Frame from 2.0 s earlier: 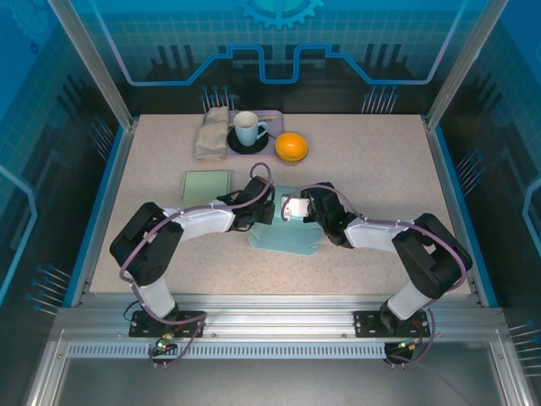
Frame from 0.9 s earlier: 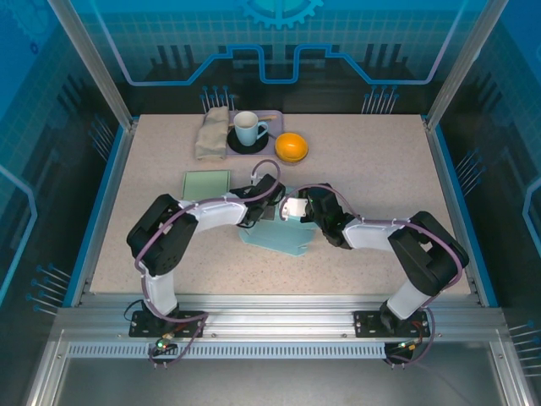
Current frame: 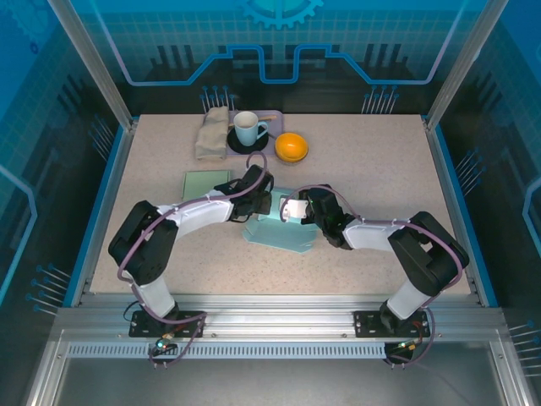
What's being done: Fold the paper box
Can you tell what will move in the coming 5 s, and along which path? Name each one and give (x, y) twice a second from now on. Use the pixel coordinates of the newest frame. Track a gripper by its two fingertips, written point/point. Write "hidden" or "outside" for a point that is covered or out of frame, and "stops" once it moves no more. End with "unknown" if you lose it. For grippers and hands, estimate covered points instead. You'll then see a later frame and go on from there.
light blue paper box: (282, 219) (281, 217) (278, 218) (275, 218) (268, 214) (270, 217) (272, 219) (274, 221) (276, 222) (278, 221) (280, 219)
robot's left gripper: (257, 200)/(264, 201) (262, 197)/(263, 198) (259, 198)/(263, 198) (256, 204)/(259, 204) (239, 203)/(241, 203) (237, 200)/(239, 200) (240, 195)/(242, 195) (244, 199)/(246, 199) (245, 202)/(247, 202) (244, 203)/(246, 203) (248, 200)/(250, 200)
robot's right gripper: (300, 195)/(300, 195) (300, 195)/(300, 195) (298, 195)/(298, 195) (295, 199)/(295, 199) (297, 201)/(298, 193) (305, 165)/(315, 160) (290, 188)/(302, 188) (290, 184)/(304, 186) (287, 190)/(300, 193) (282, 192)/(293, 197) (299, 204)/(307, 205)

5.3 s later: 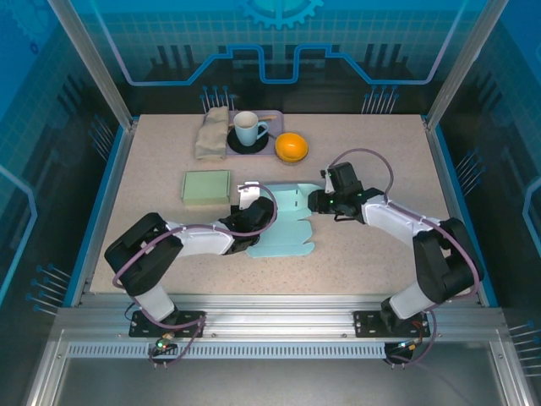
robot's right gripper: (311, 202)/(320, 202) (310, 209)/(320, 211) (308, 205)/(318, 207) (303, 211)/(313, 212) (303, 209)/(314, 211) (293, 209)/(302, 210) (282, 213)/(291, 214) (318, 195)/(330, 190) (343, 203)/(353, 195) (321, 205)/(329, 196) (312, 206)/(318, 197)

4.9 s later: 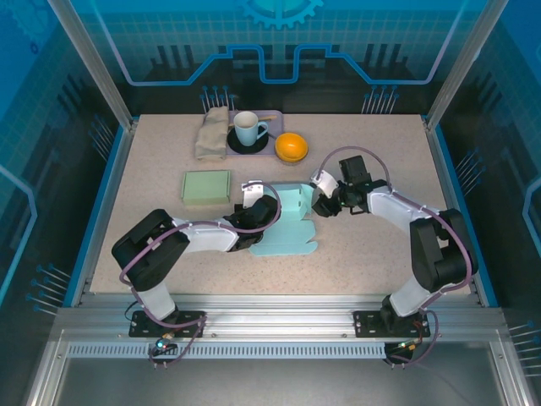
light blue paper box: (283, 217) (282, 218) (281, 219) (284, 217) (289, 213) (293, 210) (295, 209) (295, 208) (292, 209) (283, 212) (283, 213)
robot's right gripper: (314, 206)/(320, 197) (305, 207)/(311, 198) (299, 206)/(305, 198) (295, 202)/(302, 195) (308, 188)/(313, 185) (313, 187)/(319, 185) (301, 197)/(311, 192) (302, 200)/(308, 197) (306, 197)/(314, 194) (297, 191)/(309, 186) (290, 192)/(301, 188)

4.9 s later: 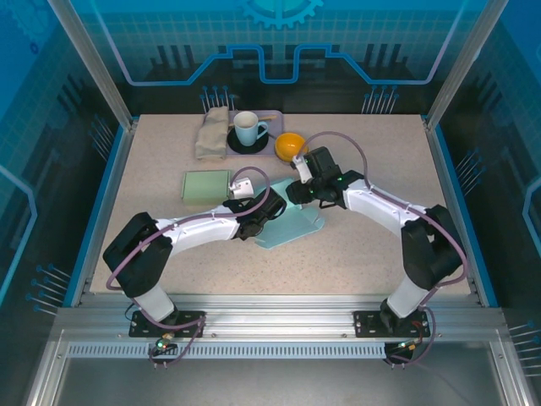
light blue paper box: (282, 213) (284, 212) (286, 212) (285, 222) (286, 231) (289, 235) (288, 236) (285, 233) (283, 230) (284, 225) (287, 219)
robot's left gripper: (246, 207)/(247, 206) (246, 207)/(248, 207) (252, 205)/(254, 205) (256, 199)/(257, 198) (268, 198)/(269, 199) (277, 204)/(278, 204) (272, 204)/(284, 210) (261, 202)/(273, 208) (272, 198)/(282, 205) (275, 198)/(277, 199) (277, 193)/(279, 194)
robot's right gripper: (291, 192)/(302, 188) (291, 187)/(296, 185) (300, 184)/(305, 182) (301, 180)/(315, 175) (305, 193)/(318, 191) (306, 208)/(319, 204) (307, 212)/(319, 207) (306, 214)/(317, 207) (303, 211)/(313, 204) (305, 208)/(314, 202) (309, 201)/(319, 197)

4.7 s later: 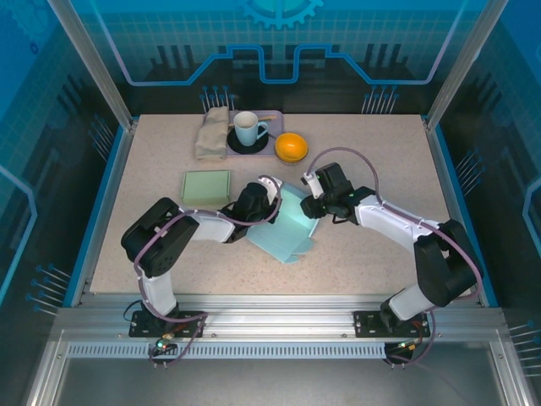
light blue paper box: (285, 223) (288, 216) (290, 214) (290, 221) (291, 221) (281, 232) (279, 237) (280, 236) (276, 235) (271, 229) (276, 221)
robot's left gripper: (275, 197)/(277, 198) (277, 192)/(278, 193) (276, 198)/(278, 199) (271, 207)/(273, 210) (271, 205)/(273, 207) (270, 212)/(274, 221) (279, 203)/(285, 217) (259, 175)/(279, 186) (247, 209)/(259, 211) (278, 195)/(278, 195) (292, 198)/(292, 207)
robot's right gripper: (306, 206)/(316, 200) (309, 200)/(320, 197) (315, 207)/(326, 206) (338, 201)/(351, 201) (340, 211)/(353, 211) (343, 210)/(357, 211) (343, 216)/(357, 216) (342, 217)/(356, 216) (335, 216)/(349, 214) (333, 212)/(347, 208) (336, 209)/(351, 207)

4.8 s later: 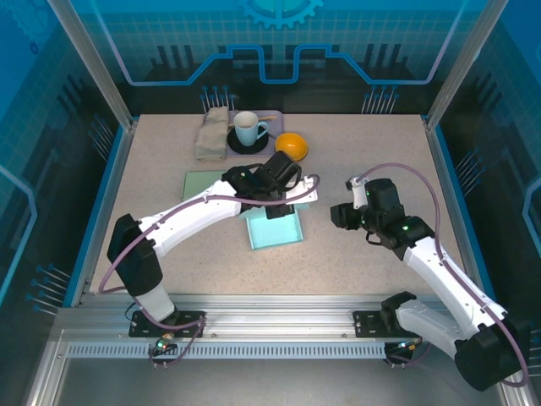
light blue paper box: (274, 223) (278, 219) (282, 214) (284, 212) (284, 212) (278, 215) (277, 219) (286, 213) (296, 203) stops
robot's left gripper: (288, 200)/(288, 201) (290, 170)/(294, 181) (249, 175)/(264, 183) (208, 208)/(228, 192) (225, 224)/(237, 201) (231, 222)/(243, 199) (241, 222)/(253, 200) (247, 222)/(258, 200) (223, 190)/(238, 170) (254, 175)/(270, 156) (274, 196)/(289, 176)
robot's right gripper: (334, 210)/(348, 206) (338, 209)/(354, 207) (317, 202)/(328, 194) (317, 179)/(327, 173) (307, 188)/(313, 181) (295, 192)/(296, 191) (294, 193)/(294, 193) (299, 200)/(299, 200) (332, 191)/(332, 191) (328, 194)/(328, 194) (327, 194)/(327, 194)

